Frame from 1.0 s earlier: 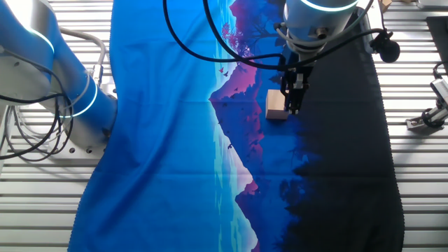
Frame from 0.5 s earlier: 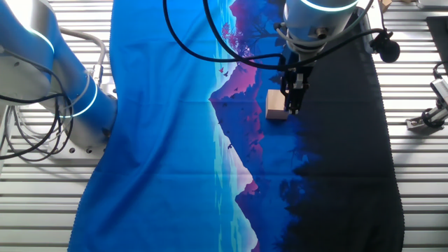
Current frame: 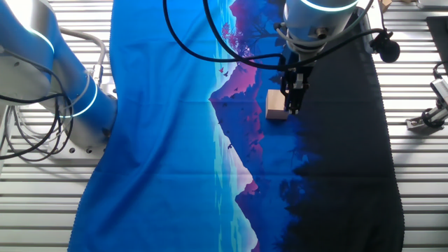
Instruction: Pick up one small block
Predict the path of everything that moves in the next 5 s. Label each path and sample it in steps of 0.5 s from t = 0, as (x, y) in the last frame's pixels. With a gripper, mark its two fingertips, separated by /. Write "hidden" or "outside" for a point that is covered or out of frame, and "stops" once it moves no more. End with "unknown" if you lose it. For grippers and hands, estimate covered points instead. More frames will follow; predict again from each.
gripper: (284, 73)/(287, 109) (284, 72)/(288, 108) (284, 84)/(288, 101) (309, 87)/(309, 87) (310, 86)/(310, 86) (302, 83)/(302, 83) (300, 85)/(300, 85) (296, 90)/(296, 90) (295, 83)/(294, 101) (293, 79)/(290, 111) (289, 82)/(286, 114)

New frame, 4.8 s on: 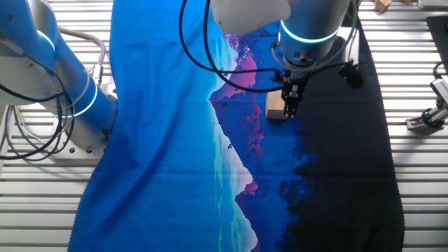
small wooden block: (278, 104) (278, 104) (278, 104) (278, 104) (280, 102) (283, 96) (285, 93) (281, 95) (278, 99) (275, 106) (274, 114)
gripper: (291, 80)/(288, 112) (287, 84)/(284, 115) (286, 85)/(282, 116) (285, 87)/(282, 115) (286, 93)/(284, 112) (291, 86)/(290, 106) (293, 79)/(292, 100) (290, 81)/(289, 102) (285, 86)/(284, 107) (281, 94)/(279, 114) (278, 96)/(278, 116)

